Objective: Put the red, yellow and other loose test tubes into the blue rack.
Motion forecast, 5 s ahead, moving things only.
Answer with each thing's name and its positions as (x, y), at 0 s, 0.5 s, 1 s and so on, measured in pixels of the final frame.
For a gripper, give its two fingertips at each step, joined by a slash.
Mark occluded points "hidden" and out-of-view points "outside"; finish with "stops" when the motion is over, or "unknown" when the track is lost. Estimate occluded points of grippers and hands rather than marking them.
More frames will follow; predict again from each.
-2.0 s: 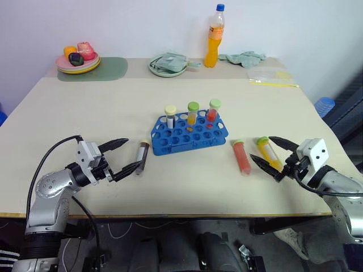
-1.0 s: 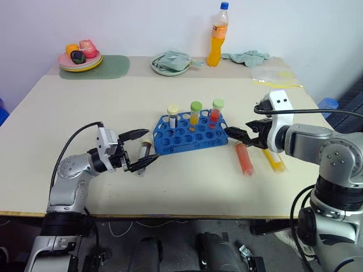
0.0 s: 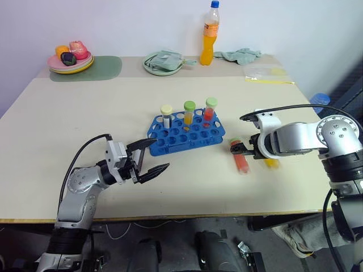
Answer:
red test tube with green cap: (240, 156) (239, 156) (238, 156) (237, 151) (230, 136) (218, 114) (222, 117) (221, 118) (218, 117) (221, 123) (222, 126)
left gripper: (158, 139)/(170, 164) (156, 139)/(169, 163) (156, 139)/(169, 163) (155, 138)/(169, 162) (154, 134)/(166, 158) (146, 127)/(159, 151) (143, 126)/(154, 151) (144, 124)/(155, 149) (142, 128)/(153, 152) (141, 126)/(152, 151) (146, 125)/(158, 149)
right gripper: (230, 150)/(249, 142) (229, 150)/(245, 142) (229, 152)/(241, 146) (227, 148)/(238, 143) (221, 133)/(234, 129) (212, 108)/(225, 107) (217, 111)/(230, 111) (216, 112)/(229, 113) (212, 112)/(225, 112) (221, 115)/(238, 114) (244, 113)/(270, 107)

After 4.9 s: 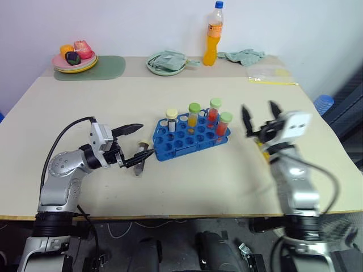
yellow test tube with green cap: (268, 152) (267, 151) (267, 152) (267, 152) (268, 154) (218, 139) (203, 120) (200, 121) (197, 126) (202, 130) (205, 133)
left gripper: (143, 125)/(156, 150) (154, 125)/(167, 149) (154, 132)/(167, 156) (154, 137)/(166, 162) (154, 137)/(165, 162) (147, 133)/(158, 157) (143, 131)/(155, 154) (143, 130)/(154, 154) (146, 126)/(158, 150) (147, 126)/(159, 150) (143, 125)/(157, 147)
right gripper: (243, 105)/(270, 101) (250, 144)/(270, 133) (254, 150)/(273, 138) (256, 155)/(274, 143) (261, 156)/(270, 148) (213, 144)/(222, 135) (196, 119)/(209, 117) (193, 119)/(206, 118) (191, 125)/(204, 123) (202, 123)/(222, 114) (209, 131)/(230, 113)

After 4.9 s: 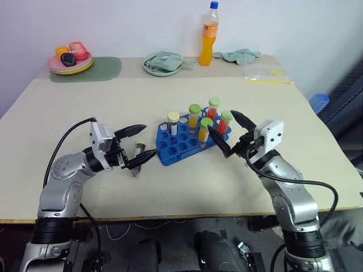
red test tube with green cap: (223, 124) (225, 124) (227, 125) (228, 125) (229, 125) (230, 126) (229, 125) (231, 126) stops
yellow test tube with green cap: (204, 133) (206, 133) (207, 133) (209, 133) (210, 133) (211, 133) (210, 133) (212, 134) stops
dark test tube with cream cap: (138, 158) (139, 157) (141, 157) (141, 157) (142, 157) (140, 157) (136, 150) (149, 125) (176, 122) (195, 137) (196, 140)
blue test tube rack: (192, 136) (193, 136) (195, 136) (196, 136) (197, 137) (198, 137) (197, 137) (199, 137) stops
left gripper: (147, 126)/(159, 150) (129, 123)/(147, 139) (123, 128)/(143, 139) (125, 139)/(145, 146) (128, 151)/(147, 153) (133, 155)/(147, 157) (133, 149)/(142, 149) (146, 124)/(155, 127) (173, 119)/(181, 129) (195, 131)/(199, 143) (197, 134)/(201, 145)
right gripper: (208, 125)/(231, 110) (216, 152)/(226, 125) (216, 163)/(221, 131) (208, 162)/(214, 131) (201, 162)/(207, 131) (198, 160)/(205, 130) (198, 160)/(206, 130) (207, 160)/(216, 132) (216, 159)/(226, 133) (220, 158)/(231, 131) (221, 157)/(233, 130)

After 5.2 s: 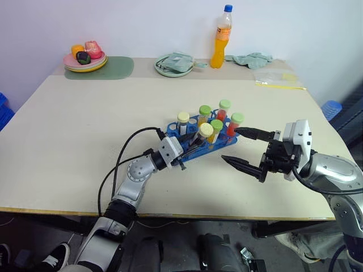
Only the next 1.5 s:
dark test tube with cream cap: (196, 140) (192, 137) (189, 142) (187, 142)
left gripper: (196, 134)/(201, 145) (188, 134)/(197, 141) (185, 126)/(200, 147) (169, 129)/(181, 148)
right gripper: (221, 156)/(234, 130) (215, 144)/(227, 116) (217, 148)/(229, 120) (217, 158)/(228, 131)

